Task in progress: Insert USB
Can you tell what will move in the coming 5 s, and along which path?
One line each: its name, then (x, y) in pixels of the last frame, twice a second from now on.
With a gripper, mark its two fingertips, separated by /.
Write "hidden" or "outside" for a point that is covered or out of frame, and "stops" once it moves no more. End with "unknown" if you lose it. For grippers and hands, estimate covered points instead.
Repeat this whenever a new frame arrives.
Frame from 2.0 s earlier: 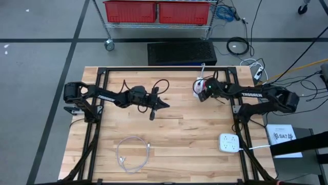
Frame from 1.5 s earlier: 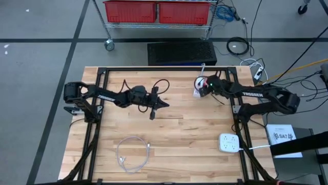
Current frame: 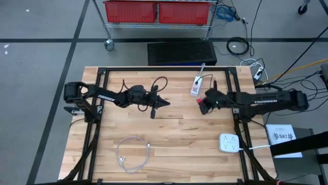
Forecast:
red and white USB charger: (199, 100) (187, 109) (182, 113) (181, 113) (182, 115) (182, 116) (181, 115) (177, 113) (175, 112) (174, 112) (171, 113)
square white power strip: (229, 143) (229, 143) (229, 143) (229, 143) (229, 143) (229, 143) (229, 143) (229, 143) (227, 143) (209, 142) (209, 138)
robot's left gripper: (170, 104)/(170, 104) (175, 109)/(175, 110) (181, 109)/(179, 115) (182, 110)/(180, 117) (184, 113)/(181, 120) (183, 115)/(181, 119) (183, 112)/(180, 117) (179, 111)/(177, 116) (176, 110)/(175, 115) stops
robot's right gripper: (199, 103)/(201, 101) (187, 113)/(188, 109) (181, 116)/(182, 112) (180, 117)/(181, 113) (180, 119)/(181, 116) (181, 121)/(182, 117) (186, 124)/(186, 119) (223, 136)/(223, 136) (228, 149)/(228, 149) (208, 144)/(208, 144) (192, 127)/(192, 127)

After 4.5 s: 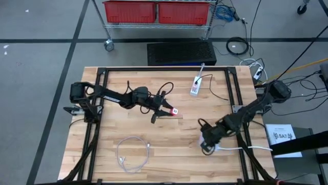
red and white USB charger: (174, 112) (171, 113) (167, 115) (166, 116) (167, 114) (165, 121) (163, 123) stops
square white power strip: (209, 142) (209, 138) (209, 133) (212, 133) (192, 136) (176, 133) (179, 138) (182, 140) (185, 141) (187, 141) (189, 142)
robot's left gripper: (175, 110)/(173, 115) (175, 110)/(173, 115) (169, 112)/(168, 117) (167, 115)/(166, 119) (167, 112)/(167, 117) (166, 120)/(164, 124) (165, 121)/(162, 126) stops
robot's right gripper: (208, 144)/(208, 144) (192, 127)/(192, 127) (210, 121)/(210, 121) (223, 142)/(223, 142) (200, 139)/(200, 139) (184, 133)/(184, 133) (181, 129)/(181, 129) (178, 128)/(178, 124) (170, 124)/(167, 117) (167, 126)/(163, 120) (164, 127)/(162, 123)

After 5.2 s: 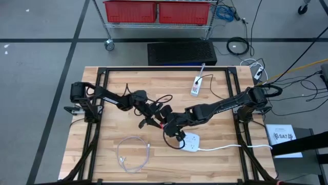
square white power strip: (190, 142) (196, 143) (207, 145) (214, 145) (222, 146) (229, 146) (229, 146) (228, 146) (223, 145) (218, 144) (214, 140)
robot's left gripper: (165, 124)/(162, 127) (166, 121)/(163, 126) (169, 117)/(165, 124) (169, 115)/(165, 122) stops
robot's right gripper: (164, 127)/(162, 123) (164, 126)/(163, 122) (166, 125)/(165, 121) (177, 126)/(176, 121) (202, 140)/(202, 135) (220, 144)/(221, 140) (223, 142)/(224, 138) (225, 142)/(226, 138) (226, 142)/(227, 137) (219, 142)/(220, 138) (206, 137)/(208, 128)

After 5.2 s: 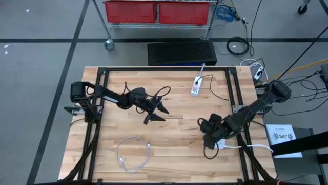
red and white USB charger: hidden hidden hidden hidden (216, 126) hidden hidden (208, 131) stops
square white power strip: (215, 139) (222, 140) (221, 137) (220, 134) (215, 132) (205, 132) (208, 134) (210, 137) stops
coiled white USB cable: (133, 155) (133, 155) (133, 155) (133, 155) (133, 155) (133, 155) (133, 155) (133, 155) (130, 153) (130, 149) (140, 136)
robot's left gripper: (169, 113)/(165, 120) (169, 113)/(165, 120) (168, 115)/(168, 116) (155, 124)/(155, 124) (144, 136)/(144, 136) (144, 134)/(144, 134) (144, 131)/(144, 131) (138, 127)/(138, 127) (136, 129)/(136, 129) (136, 129)/(136, 129) (134, 126)/(134, 126)
robot's right gripper: (203, 137)/(206, 128) (214, 134)/(216, 128) (234, 144)/(234, 144) (224, 148)/(224, 148) (208, 140)/(208, 140) (195, 138)/(195, 138) (177, 138)/(177, 138) (153, 146)/(151, 142) (149, 147)/(146, 144) (150, 142)/(150, 142) (166, 134)/(166, 134)

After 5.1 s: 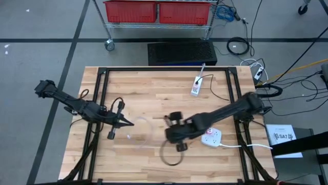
red and white USB charger: (209, 131) (209, 131) (209, 131) (209, 131) (209, 132) (209, 132) (209, 133) (209, 133) (211, 134) hidden (217, 134)
square white power strip: (211, 137) (211, 137) (211, 137) (211, 137) (212, 137) (212, 138) (212, 138) (212, 139) (213, 139) (215, 139) (219, 140)
coiled white USB cable: (142, 133) (169, 119) (179, 118) (179, 118) (179, 118) (179, 118) (179, 118) (180, 119) (180, 119) (180, 120) (182, 120)
robot's left gripper: (133, 125)/(133, 125) (133, 123)/(133, 123) (133, 121)/(133, 121) (134, 120)/(134, 120) (148, 122)/(148, 122) (151, 123)/(151, 123) stops
robot's right gripper: (170, 133)/(170, 133) (198, 121)/(198, 121) (208, 127)/(208, 127) (209, 126)/(209, 126) (209, 128)/(209, 128) (209, 129)/(209, 129) (209, 130)/(209, 130) (208, 131)/(208, 131) (207, 133)/(207, 133) (204, 133)/(204, 133) (213, 132)/(213, 132)

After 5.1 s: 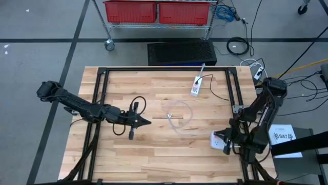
red and white USB charger: (217, 134) (221, 134) (225, 135) (226, 133) (226, 133) hidden (226, 133) stops
square white power strip: (220, 140) (224, 141) (229, 141) (229, 140) (229, 139) hidden (229, 138) stops
coiled white USB cable: (183, 120) (185, 121) (188, 121) (187, 122) (186, 122) (186, 122) (185, 121) (181, 118) (178, 114) (174, 110) (171, 112)
robot's left gripper: (151, 123)/(151, 123) (151, 122)/(151, 123) (151, 123)/(151, 123) (151, 123)/(151, 123) (154, 121)/(154, 121) (155, 119)/(155, 119) (155, 121)/(155, 121) (154, 120)/(154, 120) (145, 113)/(145, 113) (153, 112)/(152, 114) (165, 118)/(162, 123)
robot's right gripper: (214, 133)/(214, 133) (217, 134)/(217, 134) (225, 132)/(225, 132) (216, 136)/(216, 136) (206, 133)/(206, 133) (209, 139)/(210, 137) (206, 136)/(206, 131) (206, 138)/(205, 135) (181, 124)/(181, 124) (172, 112)/(172, 112) (168, 115)/(168, 115)

